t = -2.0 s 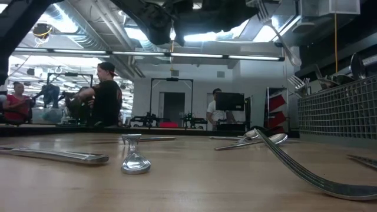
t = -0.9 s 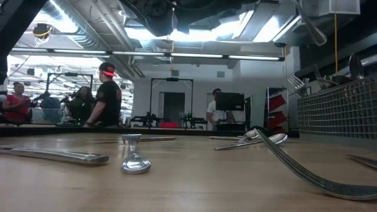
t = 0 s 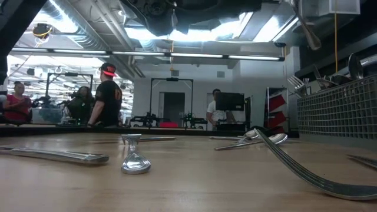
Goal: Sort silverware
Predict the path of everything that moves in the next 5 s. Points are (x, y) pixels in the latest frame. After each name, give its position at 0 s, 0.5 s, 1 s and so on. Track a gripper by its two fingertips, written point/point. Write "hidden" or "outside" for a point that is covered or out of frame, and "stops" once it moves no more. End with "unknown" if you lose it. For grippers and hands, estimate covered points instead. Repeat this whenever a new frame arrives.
silver fork: (301, 19) (310, 29) (307, 34) (295, 41) (303, 54) (307, 71) (307, 79) (307, 86) (308, 93) (309, 96) (309, 97)
robot's left gripper: outside (273, 22)/(279, 22) (274, 26)/(280, 26) (274, 30)/(280, 29) (270, 57)/(275, 57) (270, 58)/(275, 58) (269, 61)/(274, 61) (269, 61)/(274, 61) (268, 65)/(273, 64) (246, 71)/(250, 69) (241, 83)/(245, 80)
robot's right gripper: outside (292, 15)/(293, 15) (297, 25)/(297, 25) (282, 31)/(282, 31) (297, 38)/(297, 38) (300, 62)/(300, 61) (301, 80)/(302, 79) (297, 85)/(298, 84) (295, 85)/(300, 82) (300, 74)/(305, 70) (293, 68)/(297, 66)

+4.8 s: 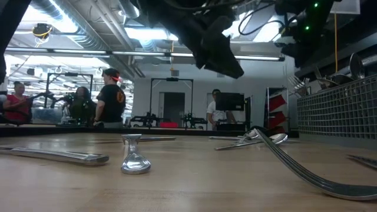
silver spoon: (253, 143) (253, 143) (253, 143) (253, 142) (251, 141) (246, 123) (238, 94) (237, 80) (237, 65) (236, 60) (236, 54)
robot's left gripper: (239, 78)/(242, 76) (258, 104)/(263, 102) (259, 131)/(265, 129) (258, 149)/(265, 150) (258, 149)/(260, 149) (257, 127)/(258, 127) (246, 95)/(246, 95) (240, 86)/(240, 86) (243, 65)/(244, 65) (243, 53)/(244, 53) (245, 47)/(246, 47)
robot's right gripper: (299, 69)/(303, 67) (291, 68)/(295, 66) (290, 68)/(295, 66) (290, 68)/(294, 67) (288, 69)/(291, 68) (275, 63)/(276, 65) (266, 50)/(267, 55) (265, 52)/(267, 57) (265, 48)/(267, 54) (265, 44)/(266, 51) (256, 40)/(257, 47)

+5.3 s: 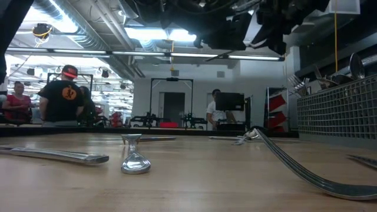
silver spoon: (236, 51) (235, 53) (239, 55) (255, 42) (290, 32) (292, 22) (299, 15) (319, 1) (337, 14) (345, 31) (336, 44)
robot's left gripper: (245, 46)/(246, 46) (243, 51)/(245, 51) (242, 50)/(249, 49) (212, 46)/(217, 45) (190, 78)/(195, 79) (190, 79)/(195, 80) (190, 81)/(194, 81) (190, 85)/(195, 85) (187, 90)/(193, 91) (187, 91)/(193, 90) (193, 86)/(200, 85)
robot's right gripper: (253, 47)/(254, 50) (251, 52)/(251, 53) (252, 52)/(253, 53) (274, 31)/(275, 32) (305, 18)/(305, 19) (312, 7)/(312, 8) outside outside (373, 8)/(372, 8) (367, 12)/(366, 12) (343, 27)/(342, 27)

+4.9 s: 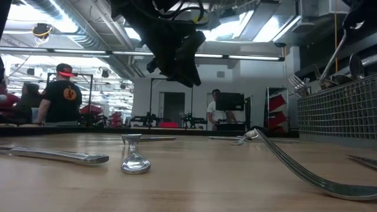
silver spoon: (339, 47) (326, 34) (322, 37) (315, 47) (311, 56) (309, 61) (309, 63) (306, 63) (303, 63) stops
robot's left gripper: (193, 86)/(200, 85) (203, 82)/(210, 80) (269, 33)/(276, 26) (297, 43)/(305, 38) (305, 38)/(313, 33) (303, 29)/(311, 23) (304, 38)/(312, 34) (307, 38)/(308, 38) stops
robot's right gripper: (349, 28)/(348, 28) (336, 13)/(335, 13) (331, 16)/(330, 16) (321, 23)/(320, 23) (315, 29)/(314, 29) (309, 37)/(308, 37) (307, 39)/(306, 39) (304, 38)/(303, 38) (303, 38)/(301, 38) stops

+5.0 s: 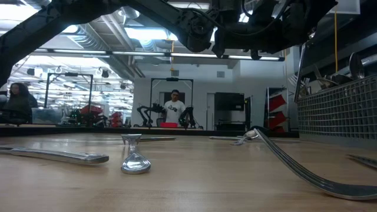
silver spoon: (301, 64) (303, 63) (304, 63) (302, 64) (298, 67) (298, 63) (311, 29) (321, 14) (327, 24) (332, 35) (333, 42)
robot's left gripper: (308, 36)/(308, 36) (308, 35)/(311, 33) (307, 40)/(311, 38) (308, 39)/(309, 38) (308, 41)/(308, 41) (305, 40)/(305, 40) outside outside outside (340, 4)/(340, 4) (336, 19)/(336, 19)
robot's right gripper: (305, 38)/(299, 39) (305, 38)/(304, 38) (305, 38)/(304, 38) (304, 38)/(303, 38) (306, 36)/(300, 38) (299, 3)/(295, 6) outside outside outside outside outside

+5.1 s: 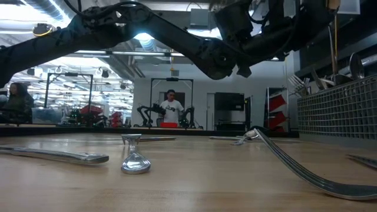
silver spoon: (332, 42) (334, 62) (336, 70) (338, 84) stops
robot's left gripper: (335, 20)/(336, 20) (336, 44)/(337, 43) (337, 50)/(341, 48) (339, 42)/(347, 34) (342, 31)/(348, 22) (301, 50)/(304, 43) (224, 89)/(226, 86) (227, 102)/(226, 98) (214, 114)/(219, 107) (227, 113)/(246, 101) (244, 144)/(268, 133)
robot's right gripper: outside outside outside outside outside outside (309, 16)/(302, 20) (322, 35)/(314, 40) (314, 33)/(307, 38) stops

